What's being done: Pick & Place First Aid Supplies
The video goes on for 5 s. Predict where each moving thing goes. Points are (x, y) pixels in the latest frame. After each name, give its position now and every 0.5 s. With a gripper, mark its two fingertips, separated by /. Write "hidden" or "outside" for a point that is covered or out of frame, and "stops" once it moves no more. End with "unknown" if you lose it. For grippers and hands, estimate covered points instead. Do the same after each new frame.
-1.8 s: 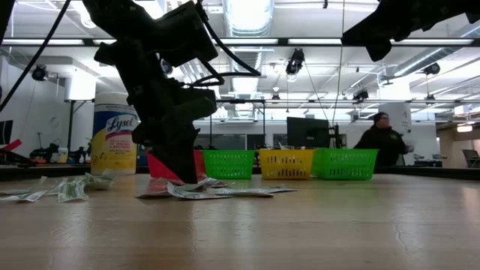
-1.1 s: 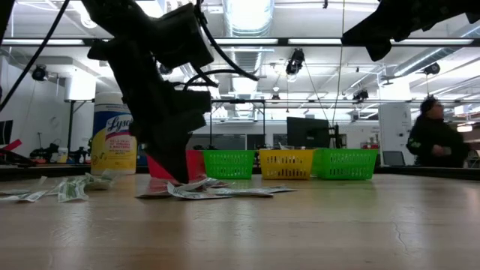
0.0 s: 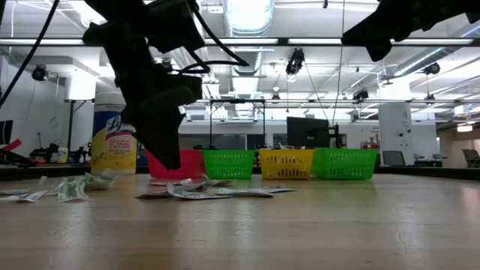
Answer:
robot's left gripper: (171, 158)/(177, 159) (188, 153)/(199, 150) (196, 149)/(209, 143) (214, 136)/(227, 128) (198, 115)/(212, 115) (166, 146)/(179, 153) (181, 156)/(196, 161) (182, 160)/(197, 166) (177, 165)/(193, 170) (169, 179)/(186, 185) (172, 181)/(186, 186)

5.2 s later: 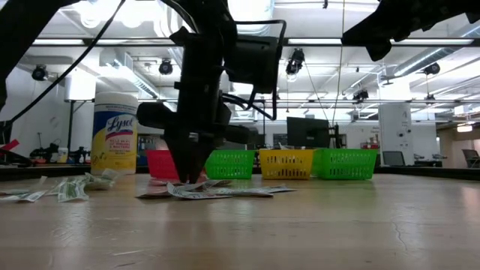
small white bandage packet: (173, 182) (173, 182) (176, 176) (187, 152) (207, 118) (226, 112) (233, 129) (236, 144) (233, 151) hidden hidden
robot's left gripper: (178, 183)/(184, 185) (187, 182)/(187, 182) (191, 170)/(191, 170) (197, 144)/(197, 144) (218, 97)/(218, 97) (234, 89)/(234, 89) (245, 105)/(245, 105) (243, 133)/(243, 133) (233, 140)/(233, 140) (233, 145)/(234, 145) (237, 140)/(246, 139)

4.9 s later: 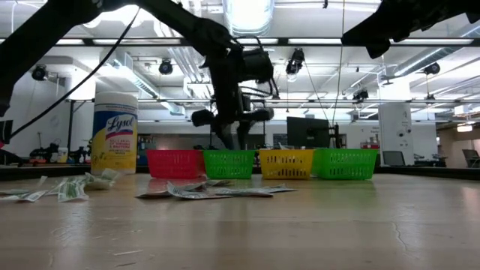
small white bandage packet: (212, 184) (212, 184) (212, 184) (212, 184) (212, 184) (211, 184) (210, 184) (209, 184) (220, 162) (234, 127) (248, 62)
robot's left gripper: (230, 147)/(238, 146) (243, 118)/(250, 115) (220, 134)/(225, 134) (218, 148)/(224, 147) (212, 158)/(222, 158) (212, 156)/(223, 159) (208, 170)/(218, 177) (204, 185)/(208, 190) (211, 182)/(211, 182) (237, 122)/(237, 122) (252, 36)/(252, 36)

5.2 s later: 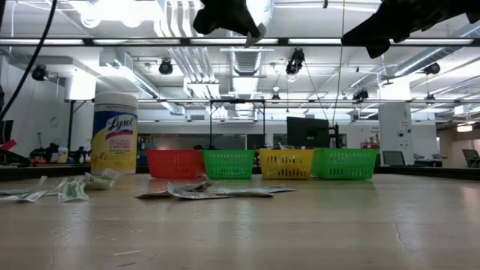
small white bandage packet: (254, 36) (241, 75) (237, 116) (234, 137) hidden hidden hidden hidden hidden hidden hidden
robot's left gripper: (253, 31)/(253, 31) (242, 69)/(242, 69) (236, 107)/(236, 107) (233, 125)/(233, 125) (233, 149)/(233, 149) (233, 150)/(233, 150) (233, 150)/(233, 150) (232, 149)/(234, 150) (228, 139)/(238, 139) (238, 92)/(247, 83) (232, 85)/(240, 73)

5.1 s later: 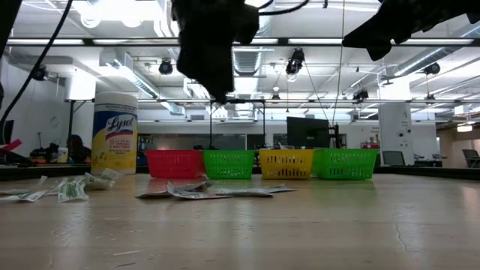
curled printed bandage packet: (191, 186) (191, 186) (191, 186) (191, 186) (193, 186) (200, 181) (205, 181) stops
robot's left gripper: (222, 93)/(228, 83) (197, 128)/(195, 127) (194, 151)/(186, 154) (203, 159)/(194, 163) (200, 168)/(190, 173) (202, 161)/(196, 172) (200, 165)/(195, 174) (217, 145)/(217, 151) (217, 148)/(222, 149) (216, 149)/(223, 149) (212, 159)/(220, 161)

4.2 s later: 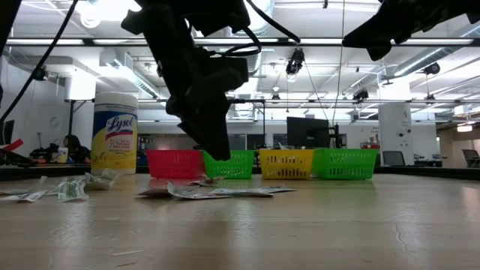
curled printed bandage packet: (207, 181) (207, 181) (207, 181) (207, 181) (208, 181) (210, 182) (213, 182) (213, 181) (216, 181) (220, 182) (221, 182)
robot's left gripper: (216, 148)/(223, 149) (217, 146)/(225, 146) (211, 156)/(220, 159) (211, 157)/(222, 159) (214, 155)/(226, 155) (211, 174)/(225, 175) (214, 150)/(227, 151) (210, 168)/(223, 171) (213, 166)/(227, 169) (223, 153)/(234, 156) (218, 153)/(215, 157)

